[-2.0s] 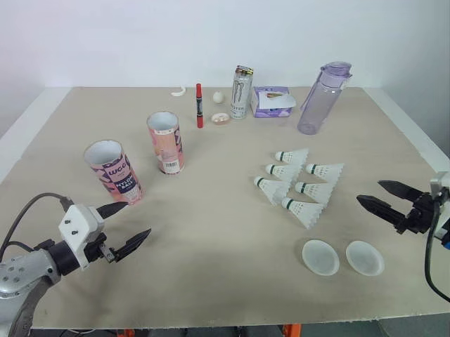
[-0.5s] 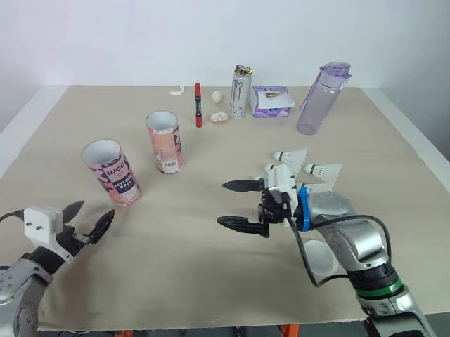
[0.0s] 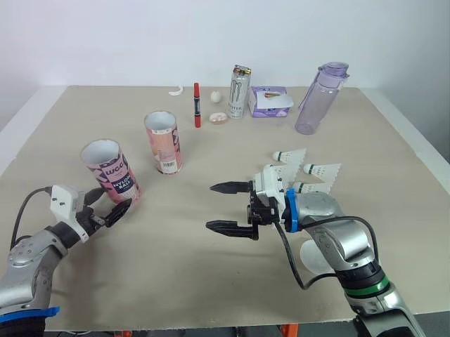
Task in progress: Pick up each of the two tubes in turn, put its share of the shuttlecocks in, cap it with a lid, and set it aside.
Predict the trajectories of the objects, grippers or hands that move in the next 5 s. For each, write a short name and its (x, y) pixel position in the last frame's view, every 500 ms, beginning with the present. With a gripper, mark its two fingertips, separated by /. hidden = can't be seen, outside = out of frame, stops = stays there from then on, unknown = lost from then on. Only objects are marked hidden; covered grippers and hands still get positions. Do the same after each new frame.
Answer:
pink and navy shuttlecock tube: (113, 173) (112, 169) (117, 167) (133, 183) (169, 202) (196, 215) (204, 216) (208, 214) (209, 215) stops
white shuttlecock with green band: hidden hidden hidden hidden hidden (304, 211) (304, 211) (305, 211) (308, 211) (310, 211) (297, 203)
left gripper: (107, 188)/(131, 199) (116, 178)/(143, 187) (120, 177)/(146, 186) (135, 193)/(154, 205) (166, 211)/(175, 228) (187, 220)/(188, 240) (192, 220)/(192, 239) (195, 219)/(195, 238) (196, 219)/(196, 238) stops
right gripper: (210, 188)/(205, 225) (211, 187)/(206, 223) (213, 187)/(208, 223) (217, 194)/(212, 233) (222, 202)/(219, 243) (246, 198)/(237, 236) (293, 206)/(273, 231) (323, 218)/(299, 232) (315, 216)/(299, 224) (307, 214)/(298, 217) (291, 208)/(286, 210)

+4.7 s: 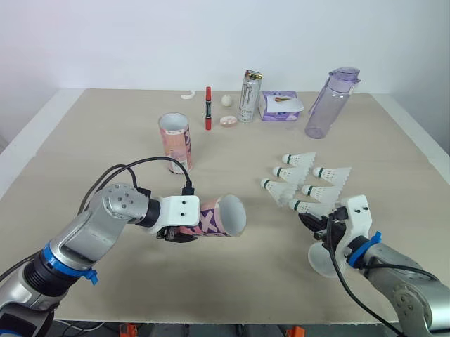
pink and navy shuttlecock tube: (211, 216) (213, 212) (215, 209) stops
white shuttlecock with green band: (311, 211) (287, 198) (262, 186) hidden hidden hidden hidden hidden hidden hidden hidden
white shuttlecock with green band: (281, 190) (281, 190) (281, 190) (281, 190) (281, 190) (280, 190) (276, 186) (272, 183) (266, 182) (252, 190) (238, 197)
right gripper: (304, 213)/(298, 214) (282, 205)/(278, 207) (260, 197)/(257, 199) (269, 194)/(259, 198) (285, 193)/(265, 199) (295, 191)/(270, 198) (284, 189)/(266, 194) (272, 186)/(262, 189) (261, 185)/(257, 188) (252, 189)/(251, 201) (243, 193)/(244, 213)

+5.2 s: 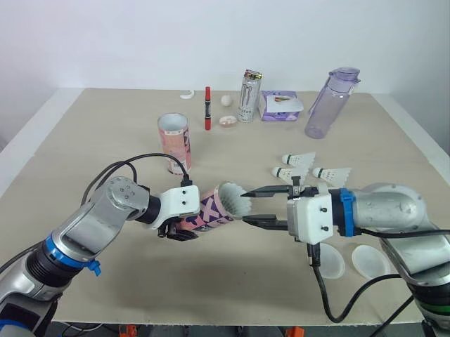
white shuttlecock with green band: (323, 194) (323, 194) (323, 194) (323, 194) (324, 189) (280, 188) (239, 197) (235, 201) (237, 201) hidden hidden
right gripper: (240, 195)/(241, 218) (331, 166)/(306, 190) (339, 193)/(312, 205) (325, 196)/(314, 200) (321, 193)/(316, 195) (281, 194)/(277, 200) (246, 195)/(247, 219) (240, 188)/(243, 207) (229, 194)/(230, 199) (214, 205)/(215, 209) (210, 204)/(211, 209)

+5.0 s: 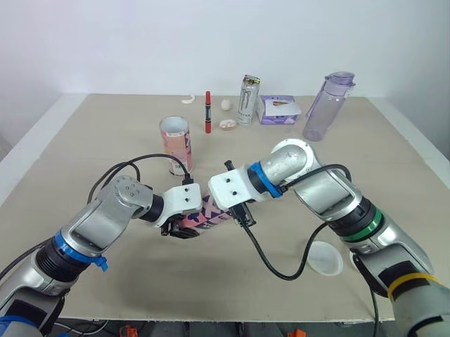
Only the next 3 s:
pink and navy shuttlecock tube: (211, 209) (214, 207) (221, 204) (237, 206) (250, 225) (250, 229) (250, 232)
white shuttlecock with green band: hidden hidden (229, 194) (239, 196) (252, 217) (252, 221) (252, 225)
left gripper: (198, 216)/(200, 234) (202, 216)/(206, 235) (216, 214)/(223, 232) (240, 217)/(248, 235) (253, 234)/(258, 253) (254, 239)/(258, 258) (254, 242)/(259, 262)
right gripper: (210, 204)/(211, 209) (238, 192)/(238, 196) (271, 191)/(270, 195) (303, 199)/(302, 203) (330, 225)/(329, 228) (334, 231)/(331, 248) (337, 236)/(333, 264)

